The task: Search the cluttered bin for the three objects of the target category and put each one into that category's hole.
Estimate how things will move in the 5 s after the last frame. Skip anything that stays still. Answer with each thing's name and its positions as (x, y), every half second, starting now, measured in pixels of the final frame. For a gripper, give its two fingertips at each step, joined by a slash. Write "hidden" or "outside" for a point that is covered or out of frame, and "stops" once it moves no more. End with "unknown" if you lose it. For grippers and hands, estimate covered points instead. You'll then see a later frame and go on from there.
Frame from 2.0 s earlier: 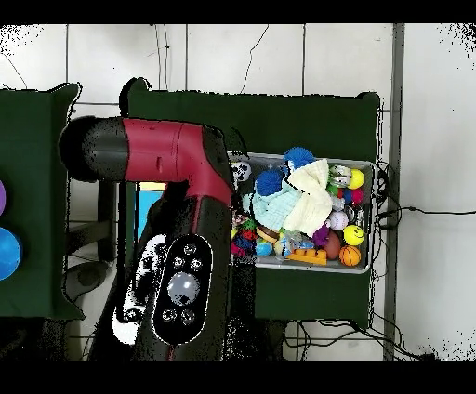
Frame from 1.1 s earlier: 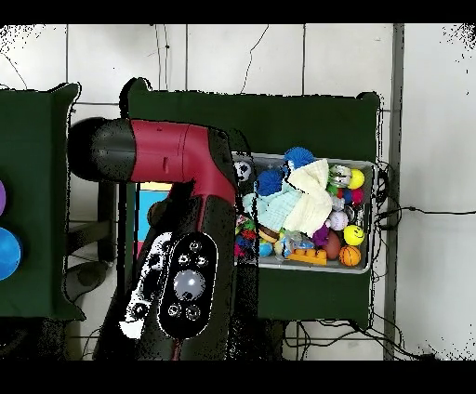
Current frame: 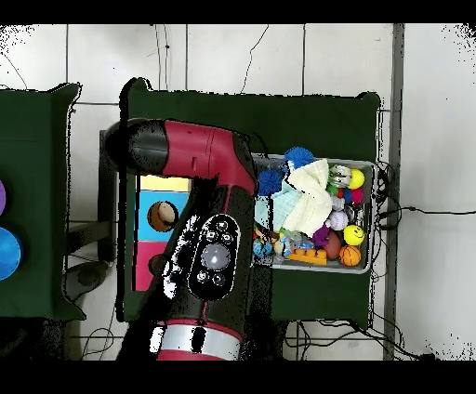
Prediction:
gripper: (191, 134)/(191, 134) (187, 138)/(187, 138) (168, 147)/(168, 147) (168, 144)/(168, 144) (189, 141)/(189, 141) (195, 145)/(195, 145) (188, 146)/(188, 146) (185, 145)/(185, 145) (183, 145)/(183, 145) (155, 156)/(155, 156) (140, 165)/(140, 165)

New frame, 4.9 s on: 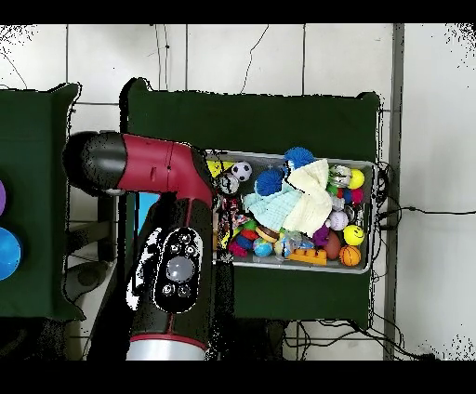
gripper: (142, 163)/(142, 163) (141, 166)/(141, 166) (147, 164)/(147, 164) (155, 162)/(155, 162) (164, 159)/(164, 159) (173, 155)/(173, 155) (175, 155)/(175, 155) (175, 152)/(175, 152) (179, 134)/(179, 134) (198, 136)/(198, 136) (200, 141)/(200, 141)

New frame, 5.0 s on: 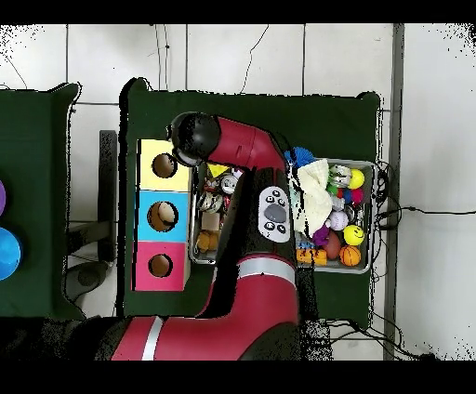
gripper: (200, 141)/(200, 141) (199, 142)/(199, 142) (198, 143)/(198, 143) (195, 143)/(195, 143) (185, 142)/(185, 142) (162, 143)/(162, 143) (165, 148)/(165, 148) (167, 156)/(167, 156) (160, 162)/(160, 162) (144, 179)/(144, 179) (146, 184)/(146, 184)

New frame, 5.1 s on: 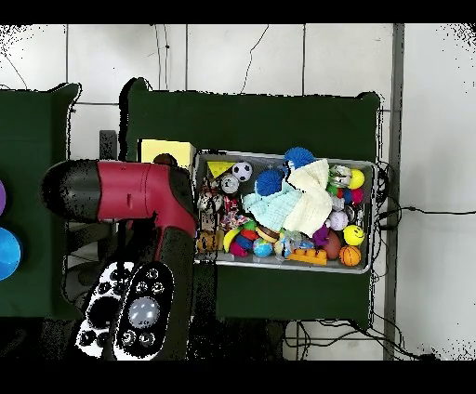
gripper: (149, 183)/(149, 183) (154, 175)/(154, 175) (160, 173)/(160, 173) (166, 178)/(166, 178) (152, 184)/(152, 184) (140, 170)/(140, 170) (157, 151)/(157, 151) (179, 141)/(179, 141) (179, 142)/(179, 142) (176, 148)/(176, 148) (186, 146)/(186, 146)

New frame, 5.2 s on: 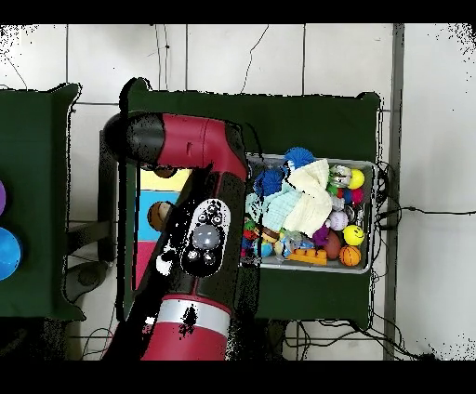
gripper: (190, 146)/(190, 146) (187, 146)/(187, 146) (178, 141)/(178, 141) (167, 138)/(167, 138) (173, 142)/(173, 142) (185, 138)/(185, 138) (183, 140)/(183, 140) (186, 156)/(186, 156) (187, 164)/(187, 164) (174, 162)/(174, 162) (163, 163)/(163, 163)

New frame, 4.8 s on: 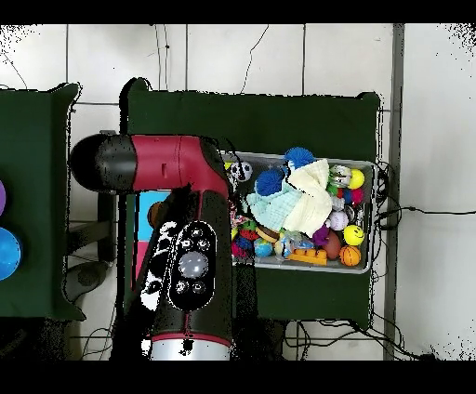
gripper: (163, 163)/(163, 163) (162, 163)/(162, 163) (165, 162)/(165, 162) (170, 162)/(170, 162) (179, 159)/(179, 159) (178, 151)/(178, 151) (154, 154)/(154, 154) (147, 157)/(147, 157) (149, 158)/(149, 158) (157, 157)/(157, 157) (173, 150)/(173, 150)

